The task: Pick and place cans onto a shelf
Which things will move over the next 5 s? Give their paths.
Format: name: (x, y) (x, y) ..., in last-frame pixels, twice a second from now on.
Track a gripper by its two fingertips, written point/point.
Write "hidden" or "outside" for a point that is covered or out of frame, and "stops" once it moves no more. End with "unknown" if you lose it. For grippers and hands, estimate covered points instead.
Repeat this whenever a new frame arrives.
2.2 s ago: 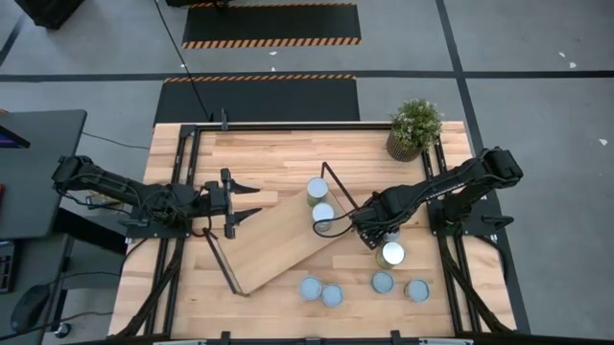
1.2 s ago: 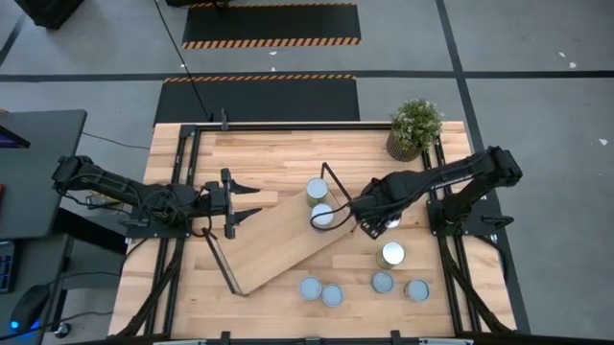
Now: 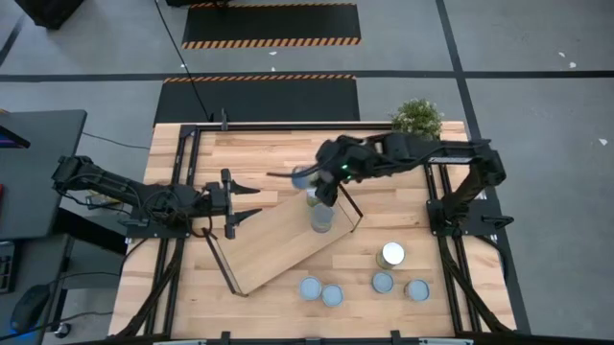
silver tin can: (305, 177) (291, 212) (299, 221) (309, 219) (307, 221) (306, 222) (305, 223) (306, 222) (306, 218) (305, 215) (305, 212)
robot's right gripper: (309, 185)/(319, 165) (293, 219)/(299, 197) (301, 230)/(309, 210) (302, 232)/(311, 213) (296, 238)/(304, 219) (298, 240)/(305, 218) (293, 232)/(301, 209) (291, 228)/(298, 204) (295, 241)/(292, 215) (305, 234)/(301, 211) (304, 219)/(302, 197)

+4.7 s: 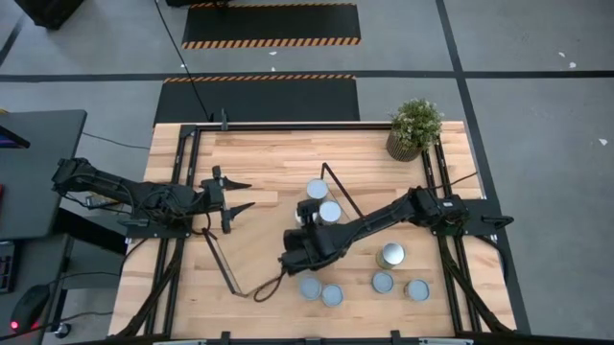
yellow-green labelled can: (390, 255) (390, 255) (390, 255) (390, 255) (390, 255) (391, 255) (391, 256) (393, 257) (395, 256) (384, 258) (366, 265)
robot's right gripper: (305, 227)/(302, 205) (304, 217)/(301, 194) (295, 245)/(293, 219) (329, 276)/(331, 247) (356, 262)/(363, 236) (371, 257)/(385, 237) (378, 259)/(397, 243) (381, 264)/(399, 248) (386, 265)/(401, 251) (367, 270)/(379, 255) (352, 280)/(361, 261)

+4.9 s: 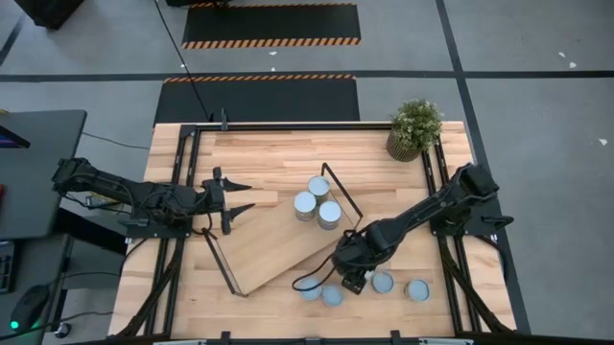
yellow-green labelled can: (366, 265) hidden hidden hidden hidden hidden hidden hidden hidden (308, 229) (308, 228)
robot's right gripper: (354, 282)/(363, 264) (329, 266)/(337, 244) (312, 257)/(316, 235) (305, 255)/(307, 231) (303, 251)/(307, 225) (312, 248)/(312, 222) (317, 245)/(315, 219) (316, 242)/(315, 215) (301, 251)/(299, 224) (309, 244)/(306, 220) (317, 236)/(316, 212)

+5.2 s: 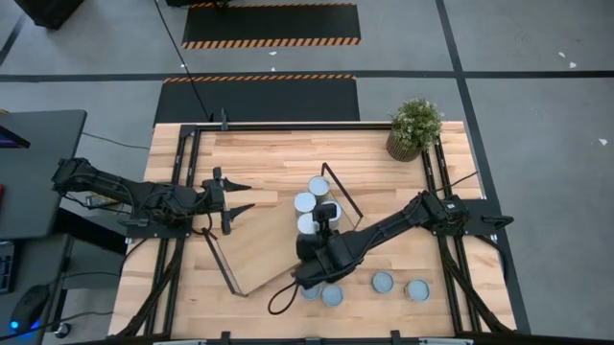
robot's right gripper: (317, 236)/(317, 212) (319, 238)/(320, 213) (319, 270)/(321, 242) (361, 294)/(365, 266) (409, 293)/(416, 268) (420, 298)/(431, 274) (424, 305)/(439, 284) (414, 302)/(427, 282) (413, 294)/(426, 278) (398, 285)/(408, 268) (347, 279)/(353, 258)

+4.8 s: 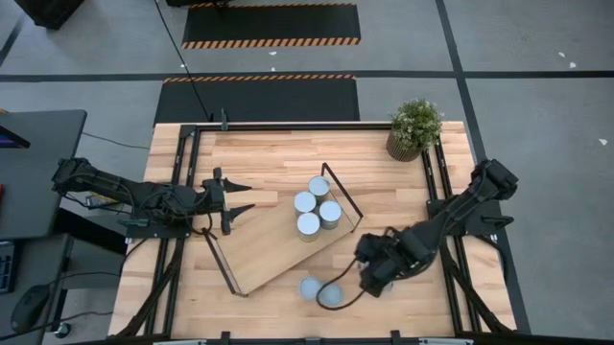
robot's right gripper: (366, 276)/(375, 257) (321, 269)/(324, 247) (288, 251)/(286, 229) (288, 237)/(286, 216) (286, 239)/(282, 218) (282, 245)/(277, 225) (275, 230)/(272, 211) (279, 232)/(275, 213) (280, 228)/(276, 205) (281, 227)/(277, 203) (282, 237)/(279, 213)

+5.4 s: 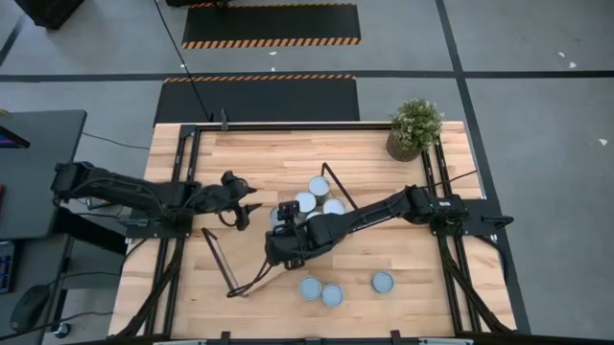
robot's left gripper: (257, 191)/(262, 204) (267, 187)/(272, 200) (270, 197)/(272, 211) (267, 203)/(269, 217) (269, 192)/(273, 206) (272, 195)/(275, 210) (271, 197)/(274, 211) (266, 196)/(268, 211) stops
robot's right gripper: (281, 242)/(279, 217) (282, 228)/(281, 206) (283, 224)/(282, 203) (288, 224)/(285, 203) (285, 227)/(283, 205) (288, 224)/(286, 203) (291, 226)/(287, 205) (287, 273)/(281, 247) (326, 296)/(324, 268) (339, 308)/(336, 282) (341, 312)/(339, 287)

